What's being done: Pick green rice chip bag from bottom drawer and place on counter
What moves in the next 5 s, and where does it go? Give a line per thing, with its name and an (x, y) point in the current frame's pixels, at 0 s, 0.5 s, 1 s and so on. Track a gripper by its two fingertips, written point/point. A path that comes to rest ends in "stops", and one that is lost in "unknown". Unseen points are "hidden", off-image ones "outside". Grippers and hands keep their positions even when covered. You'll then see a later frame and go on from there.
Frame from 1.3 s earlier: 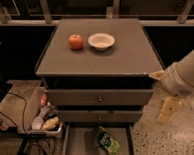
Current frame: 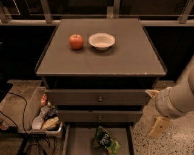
robot gripper with yellow fingers: (145, 91)/(150, 137) (142, 100)/(143, 141) (139, 110)/(135, 147) (135, 117)/(130, 152) (133, 117)/(128, 152) (125, 119)/(121, 152) (120, 124)/(116, 153) (116, 129)/(113, 154) (115, 130)/(111, 154) (113, 130)/(108, 154) (111, 131)/(105, 154)

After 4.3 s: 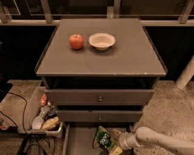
green rice chip bag: (107, 141) (107, 141) (107, 141) (107, 141) (107, 141) (106, 141) (106, 142) (106, 141) (106, 140) (110, 139) (116, 134)
robot gripper with yellow fingers: (113, 130)/(109, 154) (112, 130)/(106, 154) (110, 131)/(103, 154) (110, 132)/(103, 154) (109, 133)/(103, 154) (109, 135)/(103, 152) (108, 138)/(103, 150) (107, 138)/(104, 147) (108, 138)/(105, 146) (113, 136)/(110, 145) (119, 131)/(116, 140)

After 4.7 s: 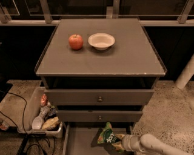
green rice chip bag: (112, 138) (119, 131) (125, 125) (128, 123) (131, 127) (136, 129) (146, 116) (154, 98) (152, 87) (147, 77) (139, 64)
robot gripper with yellow fingers: (115, 136)/(112, 144) (122, 129)/(119, 138) (129, 122)/(126, 131) (130, 119)/(129, 129) (134, 123)/(133, 134) (141, 125)/(140, 138) (151, 111)/(150, 125) (159, 93)/(158, 108) (158, 81)/(157, 97) (153, 71)/(152, 86) (142, 57)/(142, 71)

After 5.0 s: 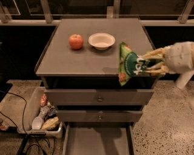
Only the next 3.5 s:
green rice chip bag: (139, 64) (135, 59) (131, 54) (128, 51) (128, 51) (128, 49) (128, 48) (129, 47)
robot gripper with yellow fingers: (142, 57)/(142, 71) (138, 52)/(138, 66) (134, 47)/(134, 60) (131, 44)/(131, 56) (130, 44)/(131, 56) (130, 42)/(130, 60) (132, 36)/(133, 66) (133, 30)/(136, 70)

